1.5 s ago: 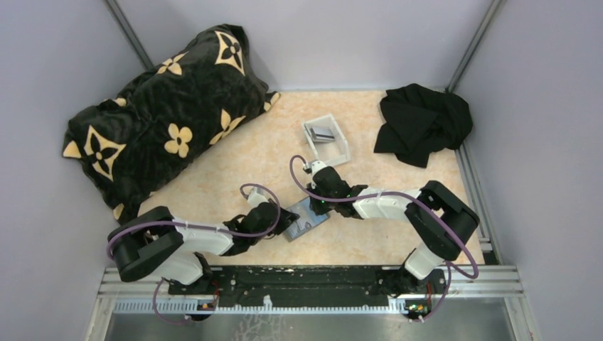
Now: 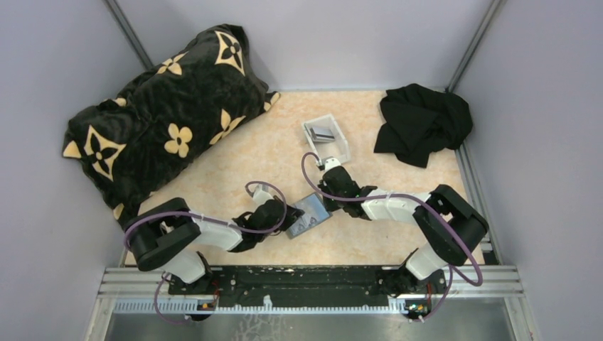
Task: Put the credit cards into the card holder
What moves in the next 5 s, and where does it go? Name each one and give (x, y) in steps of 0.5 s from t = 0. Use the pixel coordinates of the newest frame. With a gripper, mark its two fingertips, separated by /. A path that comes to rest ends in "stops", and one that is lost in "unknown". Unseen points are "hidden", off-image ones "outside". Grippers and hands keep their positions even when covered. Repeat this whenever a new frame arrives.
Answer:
robot's left gripper: (302, 211)/(302, 211) (308, 210)/(309, 210) (307, 214)/(313, 210) (296, 216)/(303, 212) (289, 219)/(290, 218) (288, 219)/(288, 219) stops
robot's right gripper: (325, 201)/(325, 201) (325, 202)/(325, 202) (324, 202)/(325, 202) (321, 205)/(322, 205) (327, 208)/(328, 207) (321, 166)/(328, 164) (318, 138)/(329, 136) (315, 132)/(325, 130) (314, 133)/(324, 132) (314, 134)/(321, 133) (314, 133)/(319, 133)

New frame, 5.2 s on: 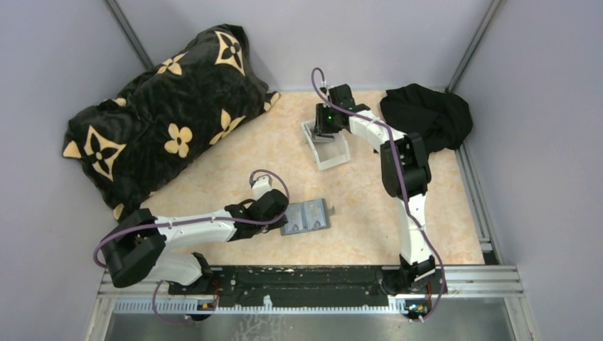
white plastic tray: (326, 143) (326, 143) (326, 143) (331, 142) (341, 140) stops
silver credit card: (322, 134) (322, 134) (322, 134) (328, 133) (338, 131) stops
stack of credit cards: (322, 137) (322, 137) (322, 137) (328, 136) (337, 134) stops
robot's right gripper: (314, 133)/(319, 133) (315, 131)/(320, 131) (318, 129)/(323, 128) (325, 126)/(330, 126) (336, 126)/(341, 125) (343, 120)/(348, 119) (345, 120)/(349, 118) (350, 119)/(355, 118) stops

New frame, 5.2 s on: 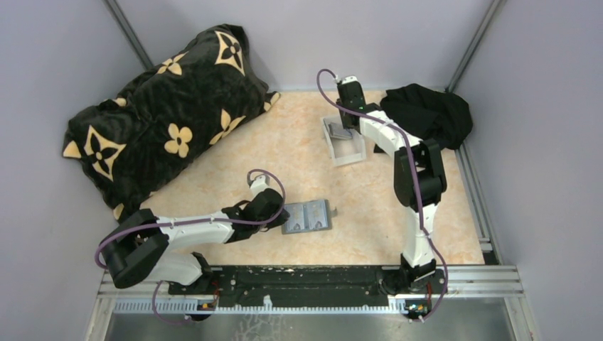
silver credit card: (341, 130) (341, 130) (342, 129) (336, 135) (320, 166) (305, 204) (300, 212) stops
robot's left gripper: (288, 213)/(288, 213) (288, 213)/(288, 213) (284, 212)/(284, 212) (279, 201)/(289, 199) (278, 189)/(294, 190) (278, 192)/(293, 197) (287, 200)/(296, 206) (297, 214)/(297, 214) (297, 211)/(297, 211) stops
robot's right gripper: (349, 122)/(356, 120) (349, 125)/(351, 124) (350, 125)/(351, 125) (348, 117)/(349, 117) (319, 167)/(319, 167) (308, 201)/(308, 201) (302, 205)/(302, 205) (303, 204)/(303, 204) (303, 200)/(307, 198) (311, 199)/(316, 197) (308, 199)/(313, 197)

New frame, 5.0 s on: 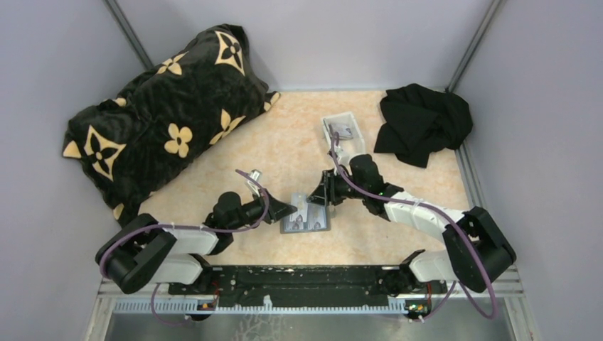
silver credit card: (299, 208) (301, 207) (302, 206) (291, 209) (280, 212) (277, 212) (276, 213) stops
robot's left gripper: (296, 208)/(296, 208) (300, 206)/(300, 206) (299, 206)/(299, 206) (285, 206)/(285, 206) (278, 212)/(278, 212) (275, 212)/(275, 212) stops
robot's right gripper: (307, 199)/(312, 197) (306, 204)/(310, 202) (303, 204)/(308, 203) (305, 205)/(307, 205) (299, 209)/(299, 209) stops

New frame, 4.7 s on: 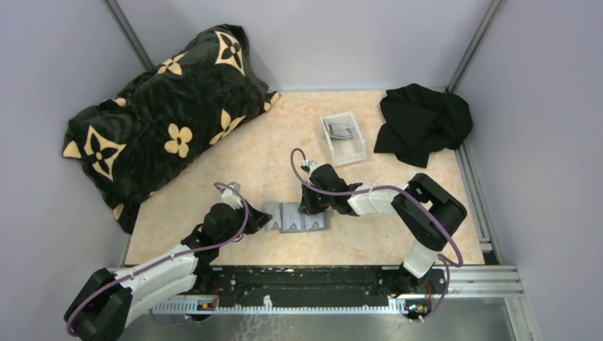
grey card holder: (303, 217) (303, 217) (303, 217) (303, 217) (303, 217) (303, 217) (303, 217) (307, 214) (311, 212) stops
silver credit card: (272, 216) (273, 215) (274, 215) (275, 215) (275, 215) (276, 213) (277, 212) (286, 209) (294, 207) (291, 207) (285, 208)
robot's left gripper: (271, 215)/(271, 215) (272, 214)/(272, 214) (272, 215)/(272, 215) (273, 213)/(273, 213) (272, 214)/(272, 214) (273, 214)/(273, 214) (275, 212)/(275, 212) (280, 210)/(280, 210) (290, 207)/(290, 207) (283, 202)/(283, 202) (280, 207)/(280, 207)
robot's right gripper: (299, 210)/(299, 210) (299, 210)/(299, 210) (299, 210)/(299, 210) (299, 210)/(299, 210) (299, 210)/(299, 210) (299, 210)/(299, 210) (299, 210)/(299, 210) (303, 208)/(306, 207) (308, 206)/(311, 205) (312, 205)/(316, 204) (317, 203)/(321, 201)

